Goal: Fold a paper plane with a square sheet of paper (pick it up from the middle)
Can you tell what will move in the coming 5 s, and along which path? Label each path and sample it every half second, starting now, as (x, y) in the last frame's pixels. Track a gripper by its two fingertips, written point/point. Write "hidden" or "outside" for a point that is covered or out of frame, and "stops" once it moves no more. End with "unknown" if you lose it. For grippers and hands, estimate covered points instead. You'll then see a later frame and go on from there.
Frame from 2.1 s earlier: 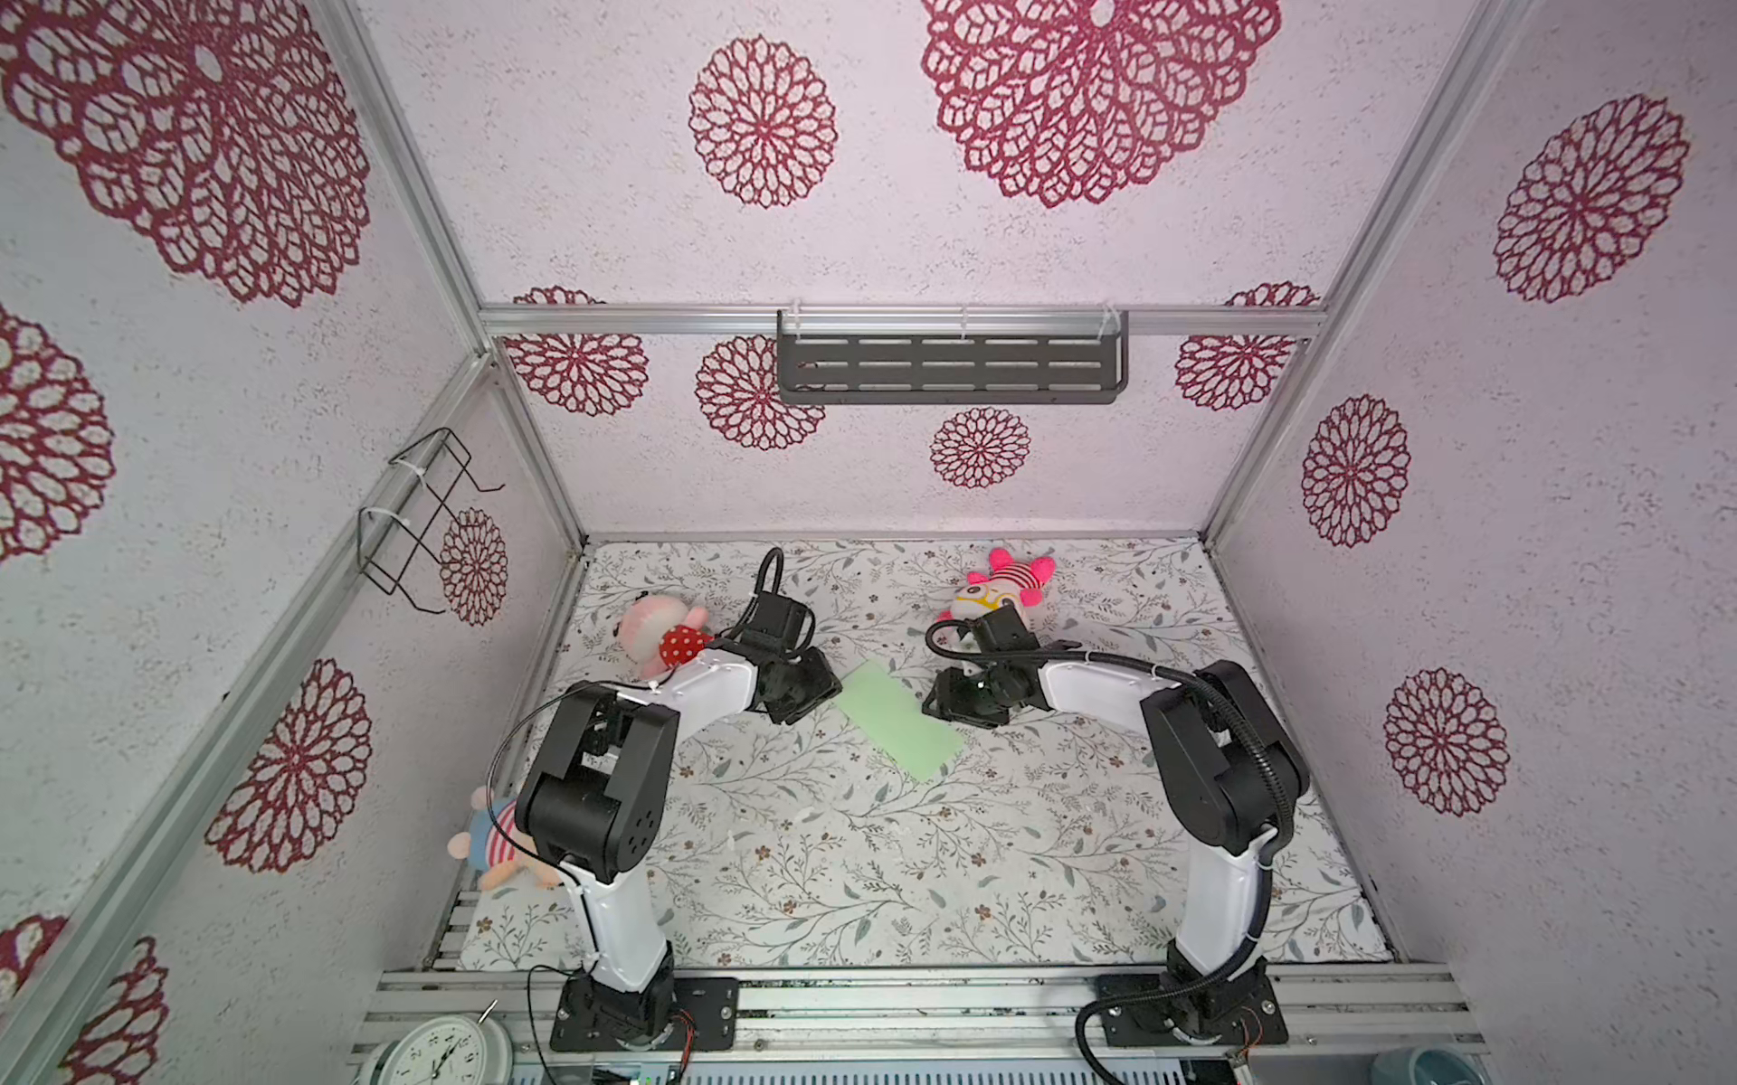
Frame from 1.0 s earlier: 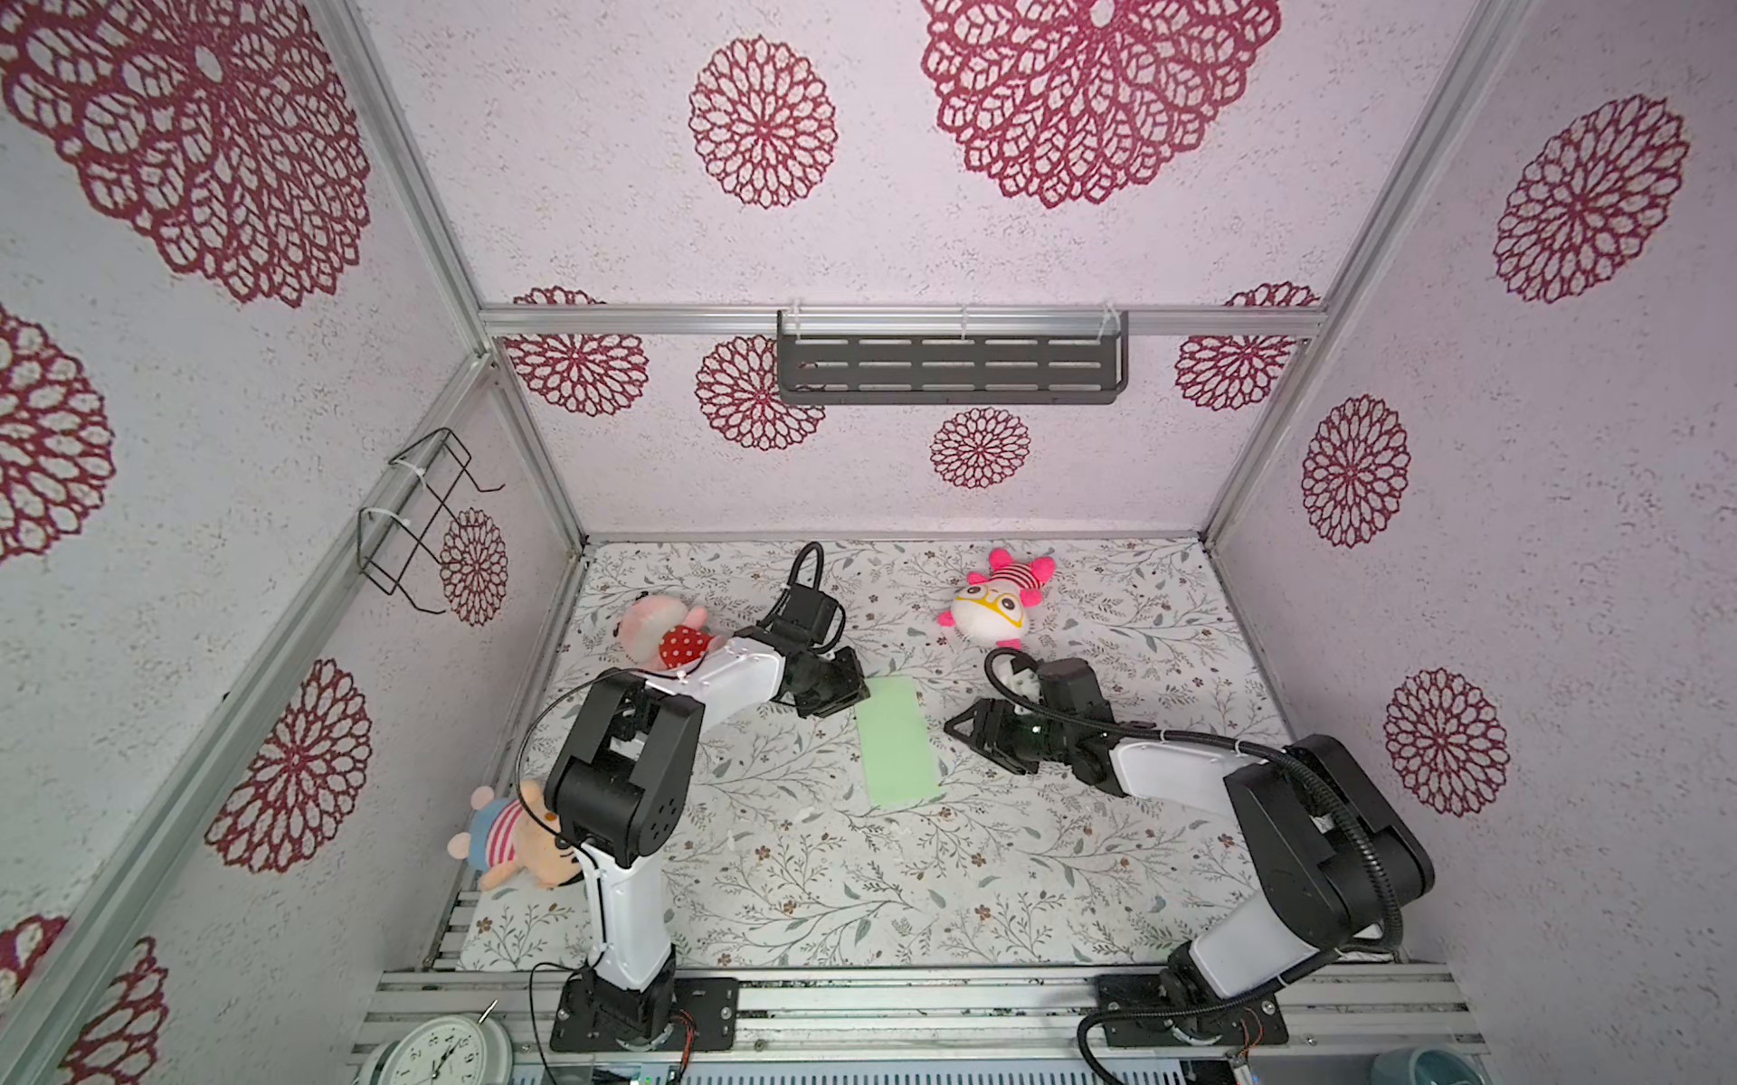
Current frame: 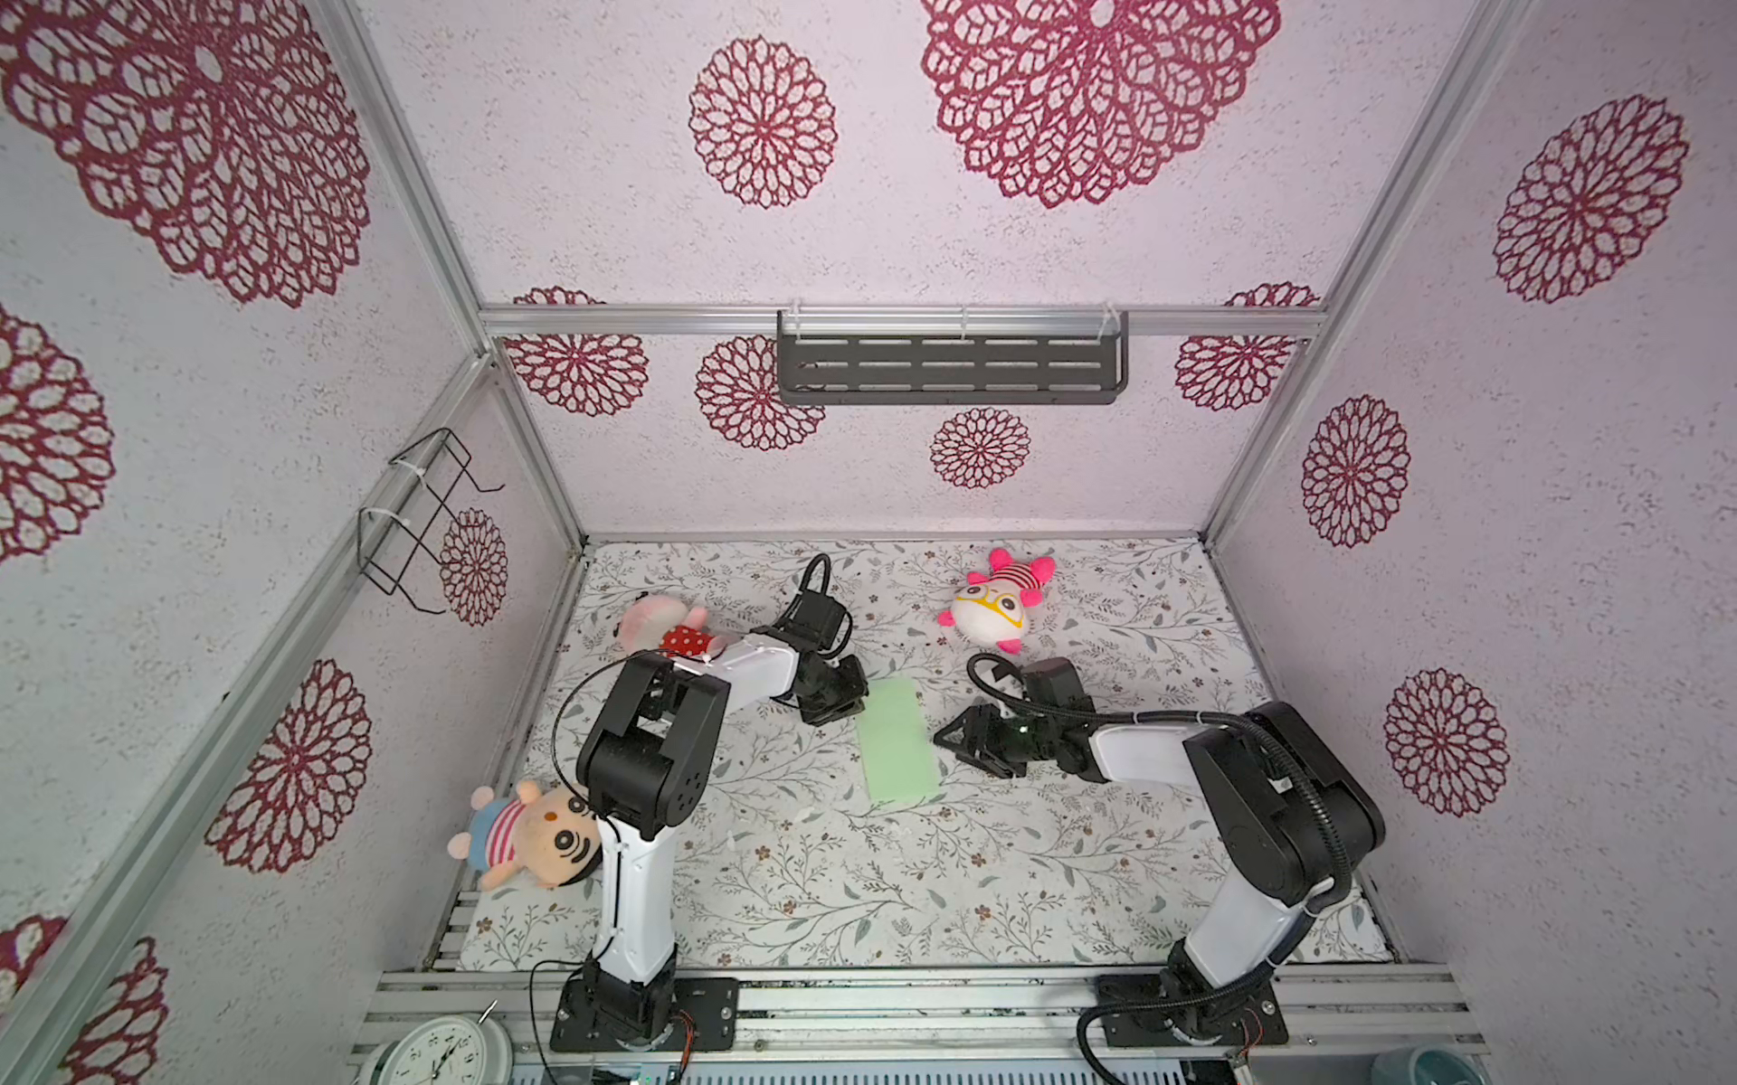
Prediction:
robot's right gripper: (934, 740)/(955, 754) (927, 751)/(948, 764) (930, 753)/(952, 767) (927, 768)/(948, 781) (919, 772)/(938, 785) (917, 765)/(933, 779) (911, 690)/(930, 702) (893, 670)/(911, 679) (892, 685)/(907, 692) (898, 682)/(917, 688) (895, 673)/(910, 678)

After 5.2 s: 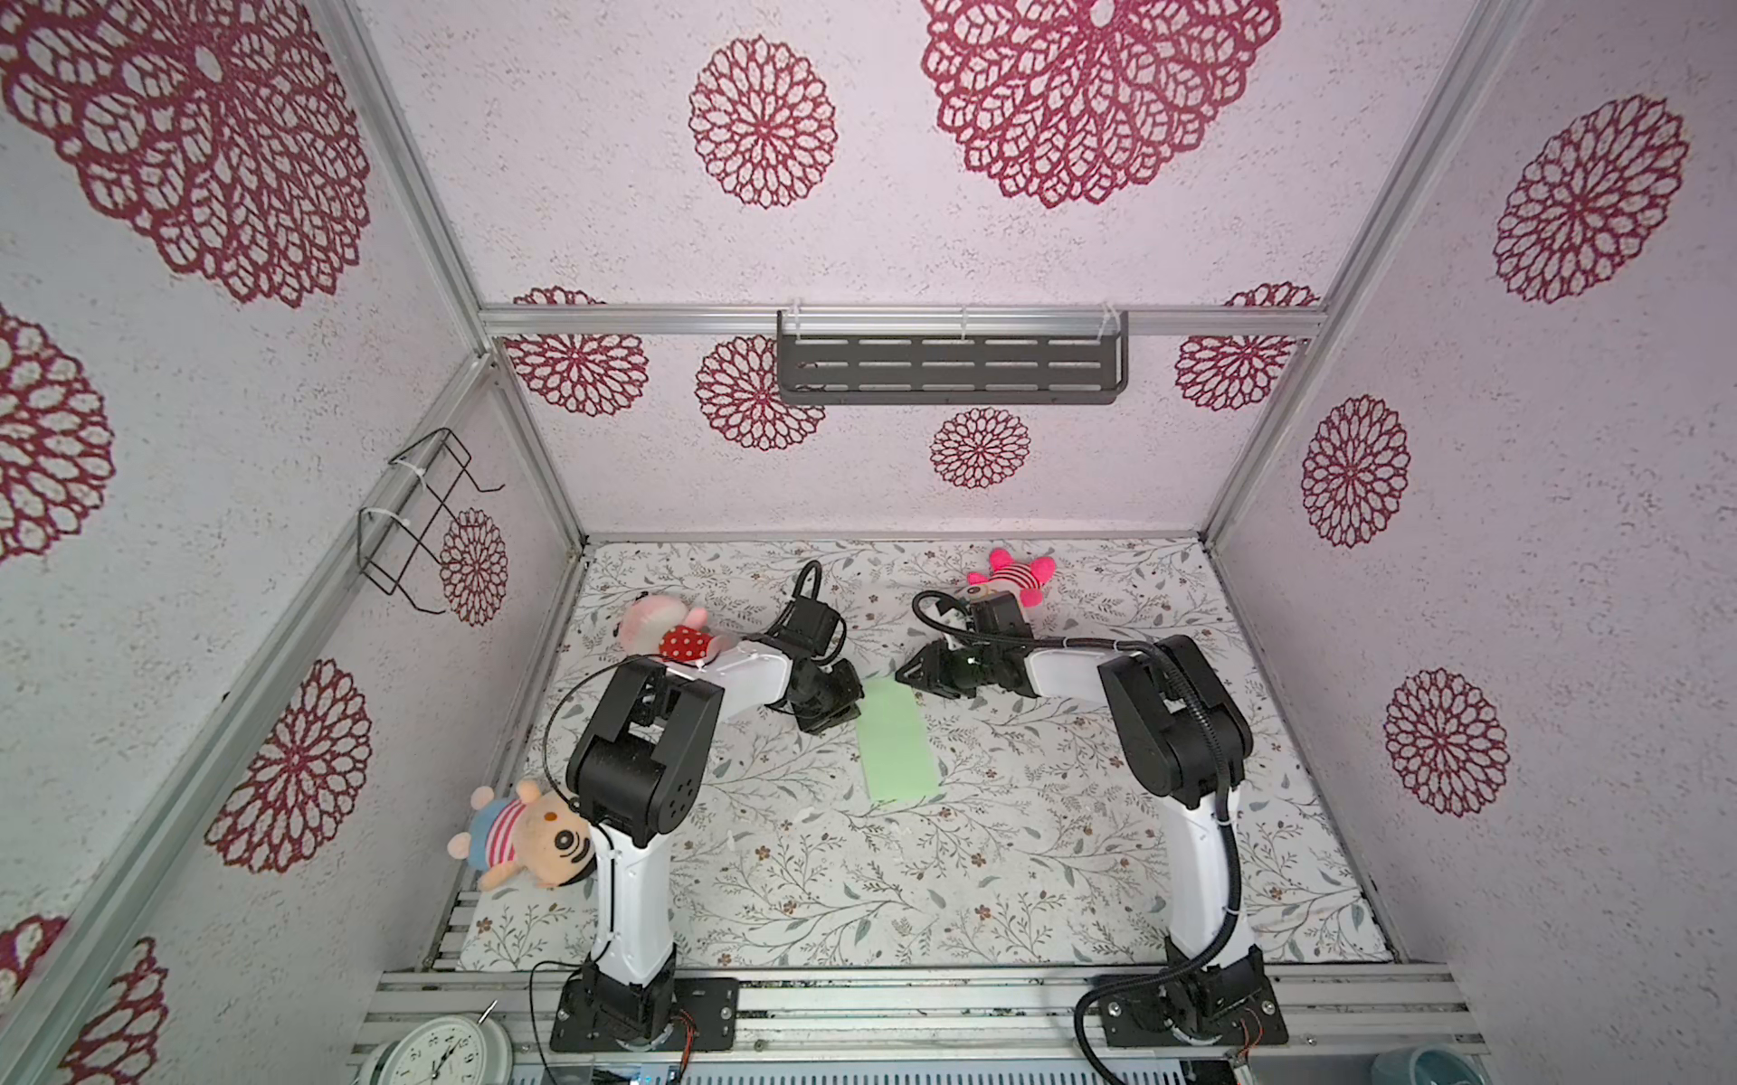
robot's left gripper: (857, 715)/(858, 714) (857, 714)/(858, 714) (857, 714)/(858, 714) (857, 714)/(858, 714) (857, 714)/(858, 714) (843, 718)/(857, 709) (883, 746)/(892, 742) (891, 756)/(892, 756) (890, 757)/(891, 756) (890, 757)/(891, 756) (896, 744)/(902, 741)
robot's right gripper: (896, 676)/(907, 680) (898, 689)/(906, 692) (902, 703)/(912, 708) (901, 709)/(910, 713) (893, 741)/(900, 746) (906, 746)/(907, 746) (930, 737)/(931, 737) (924, 741)/(931, 742) (931, 777)/(940, 782) (939, 782)/(943, 785) (950, 793)/(951, 793)

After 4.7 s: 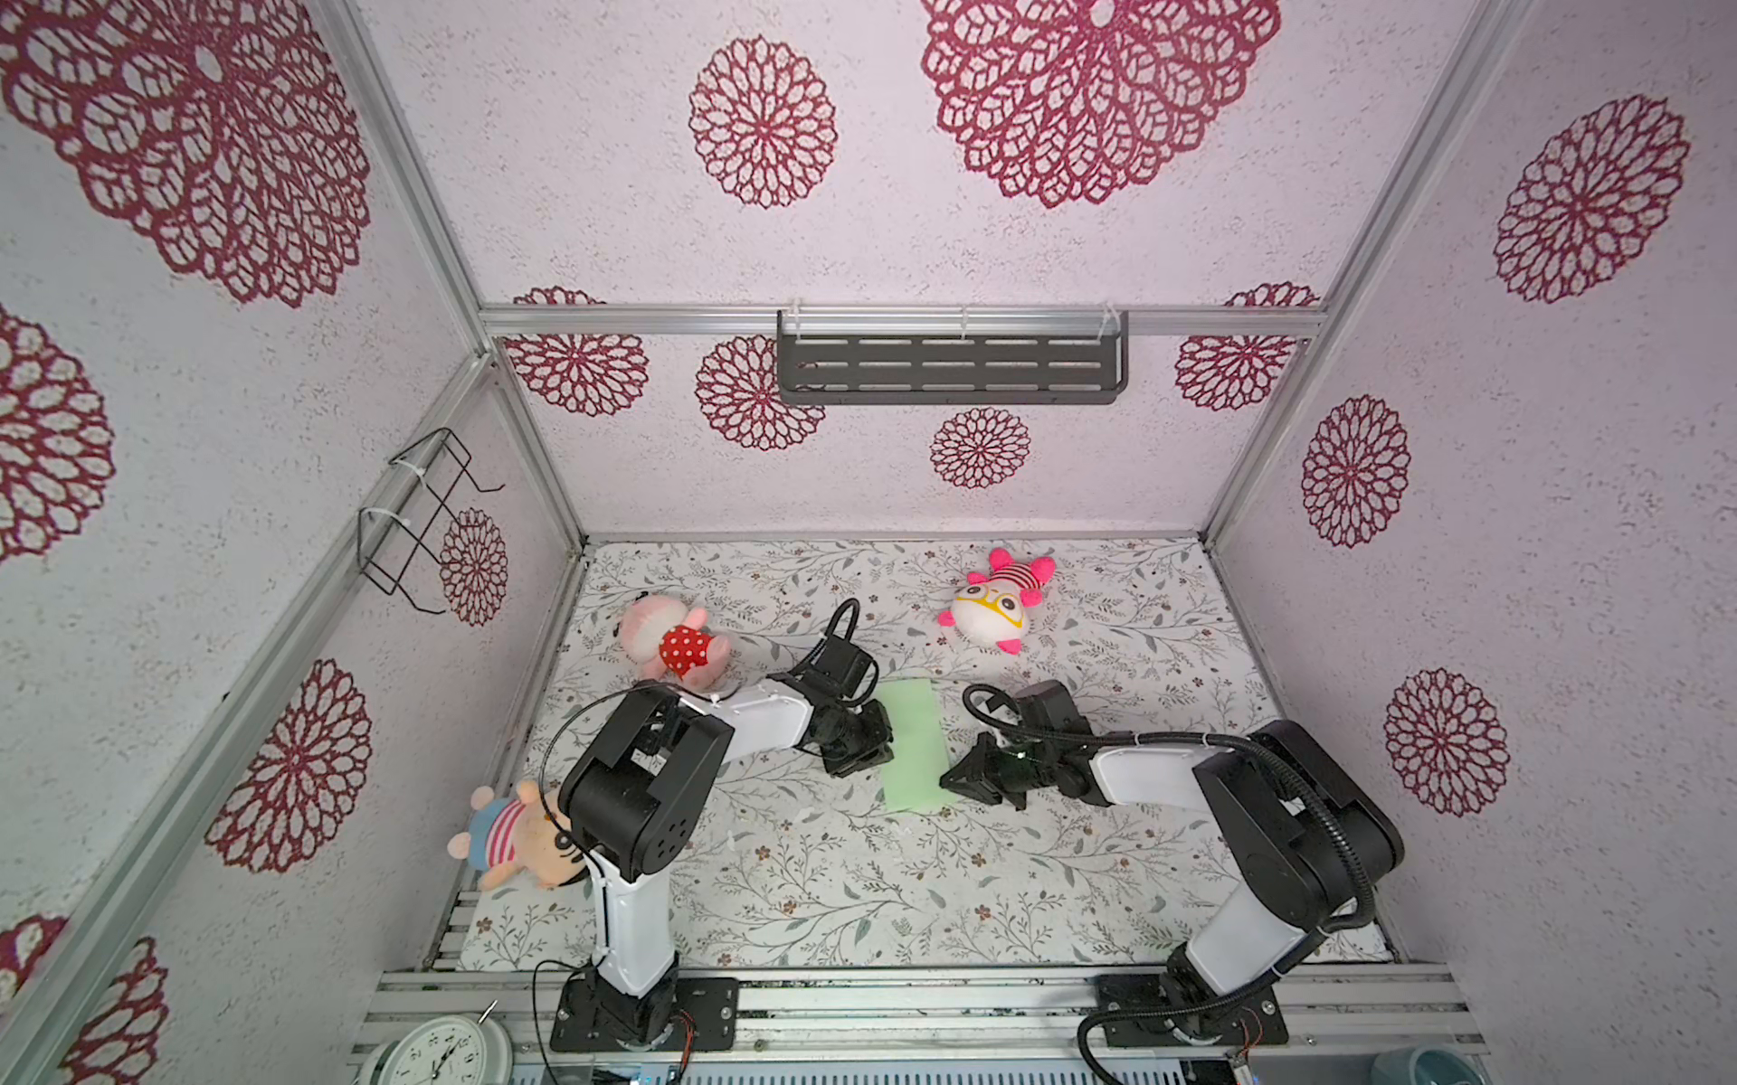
robot's right gripper: (942, 783)/(942, 784) (951, 788)/(952, 789) (924, 763)/(924, 763) (909, 765)/(910, 766) stops

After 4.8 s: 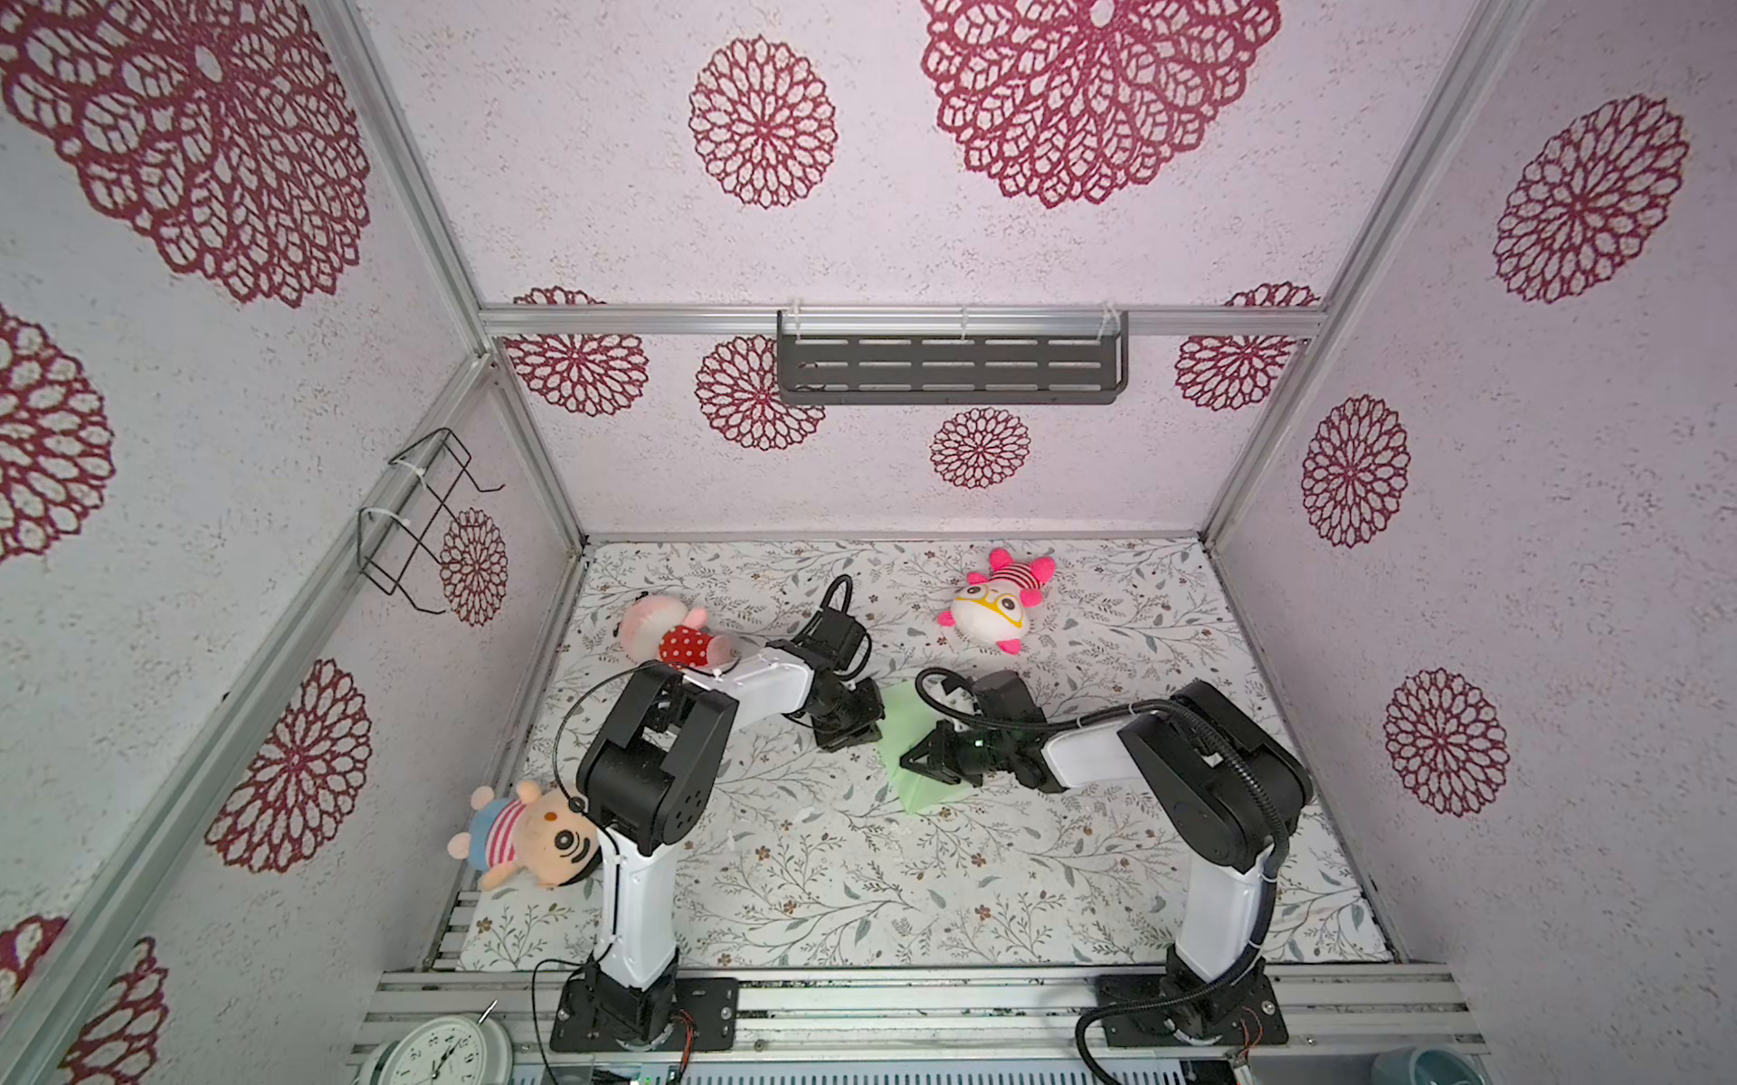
robot's right gripper: (902, 762)/(903, 763) (902, 763)/(904, 763) (895, 759)/(905, 764) (900, 762)/(905, 764) (904, 763)/(905, 764) (904, 763)/(905, 763) (909, 794)/(909, 794) (908, 804)/(908, 804) (913, 770)/(914, 771) stops

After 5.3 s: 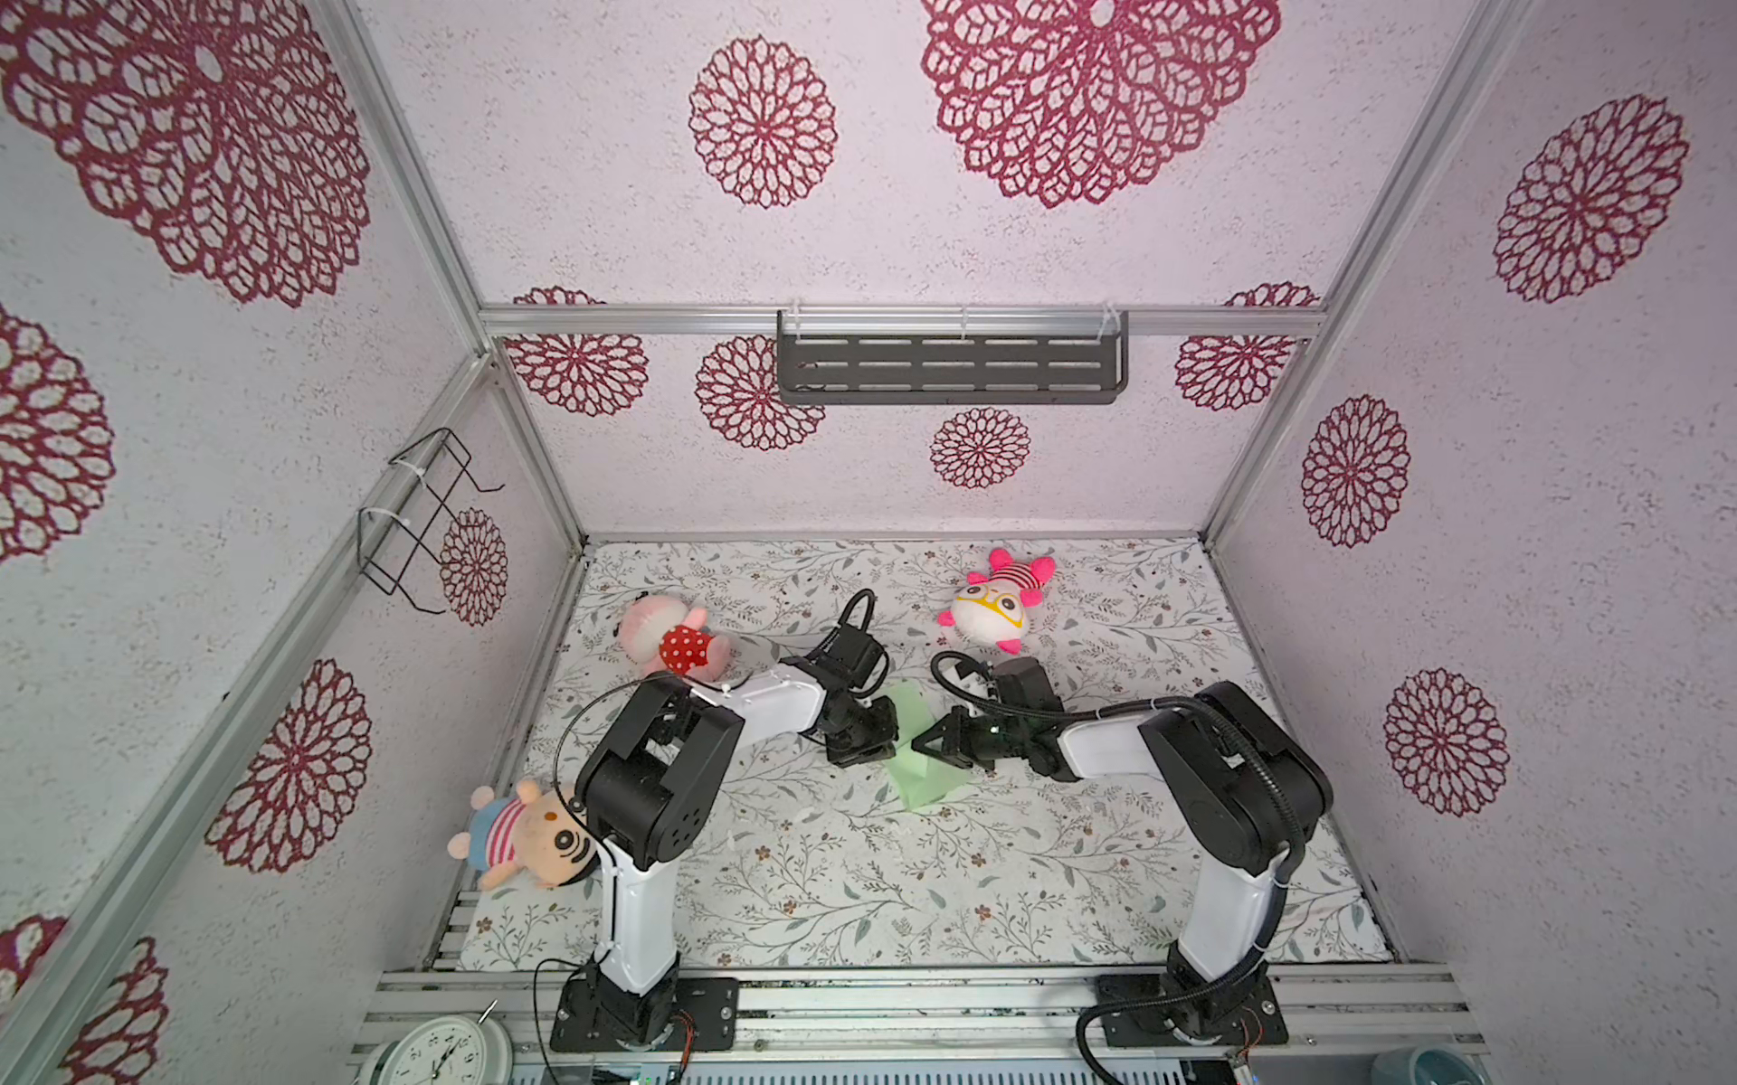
robot's left gripper: (890, 757)/(891, 757) (890, 757)/(891, 757) (890, 757)/(890, 757) (890, 757)/(890, 757) (890, 757)/(891, 756) (888, 754)/(888, 754) (894, 745)/(903, 745) (925, 766)/(932, 767) (919, 769)/(924, 771) (913, 780)/(918, 782) (914, 788)/(916, 789)
robot's right gripper: (914, 745)/(915, 746) (940, 746)/(941, 746) (926, 732)/(927, 732) (951, 729)/(952, 730) (926, 739)/(927, 740) stops

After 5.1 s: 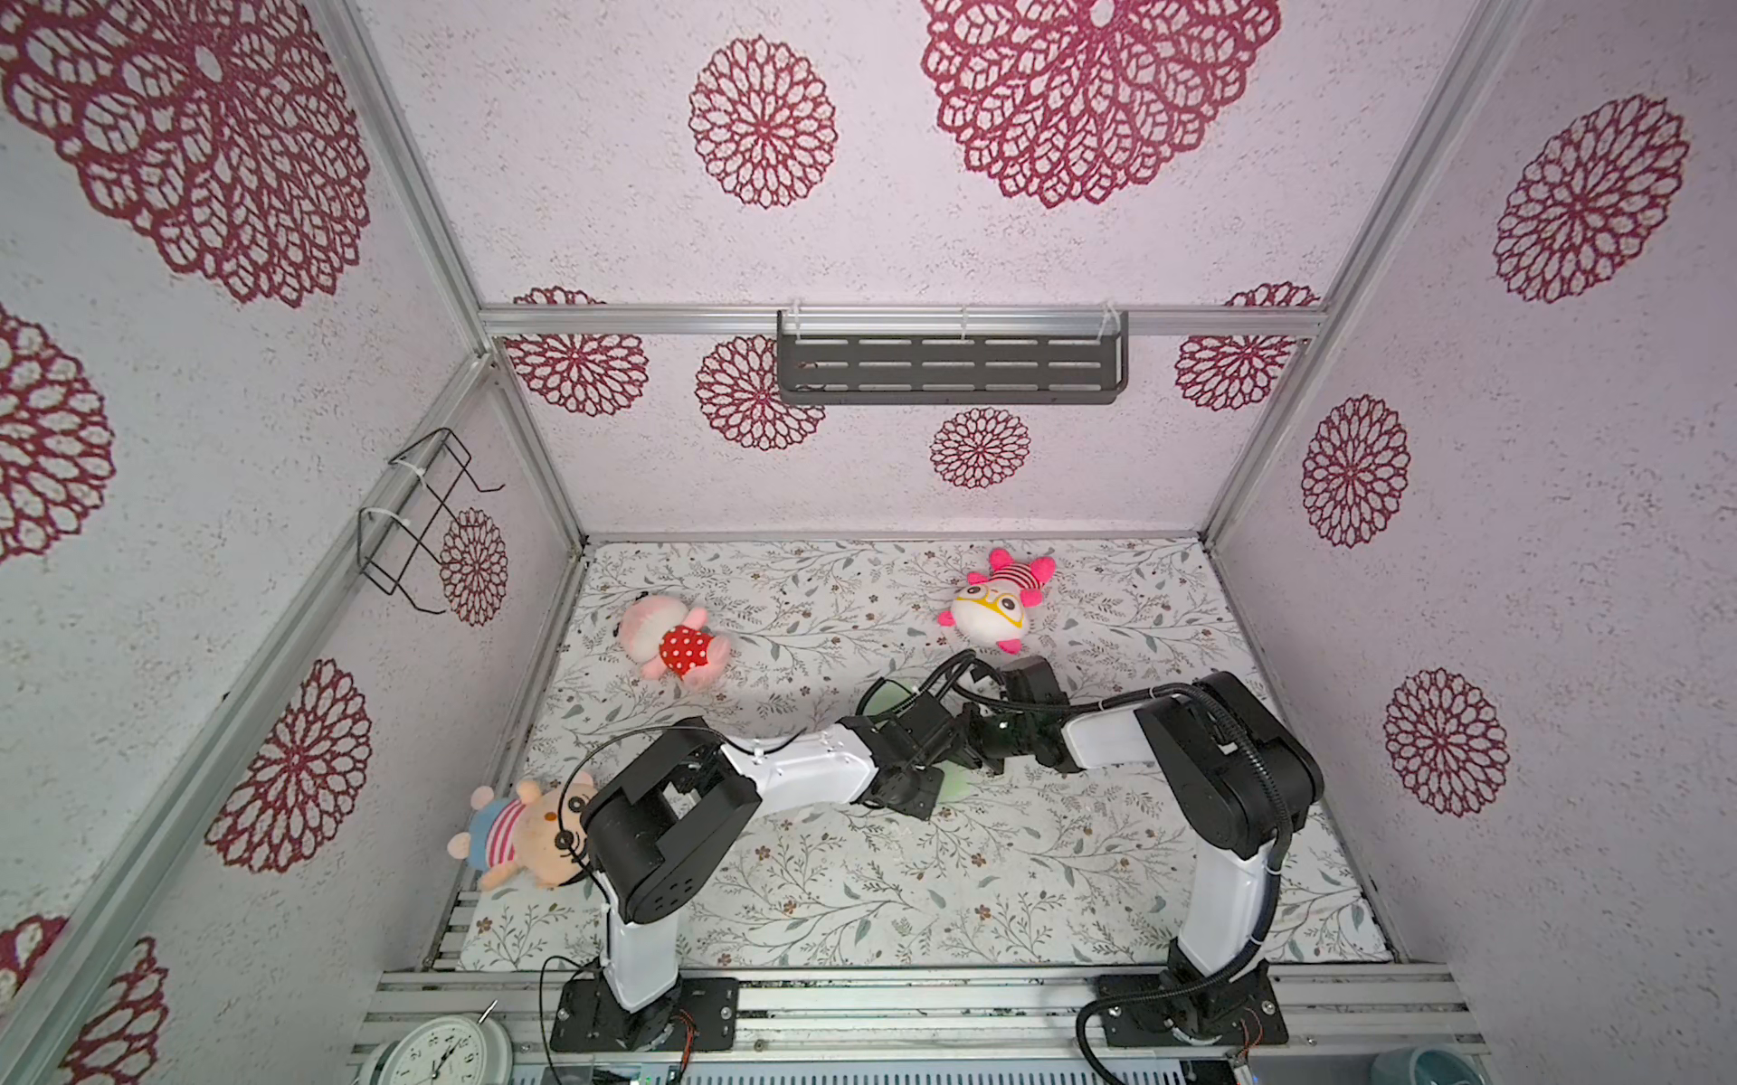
robot's right gripper: (926, 751)/(926, 751) (926, 751)/(927, 751) (925, 749)/(926, 749) (925, 748)/(926, 749) (924, 758)/(926, 759) (911, 779)/(913, 780) (922, 760)/(923, 760) (931, 736)/(931, 736) (940, 717)/(941, 718) (919, 752)/(920, 752) (917, 751)/(918, 752)

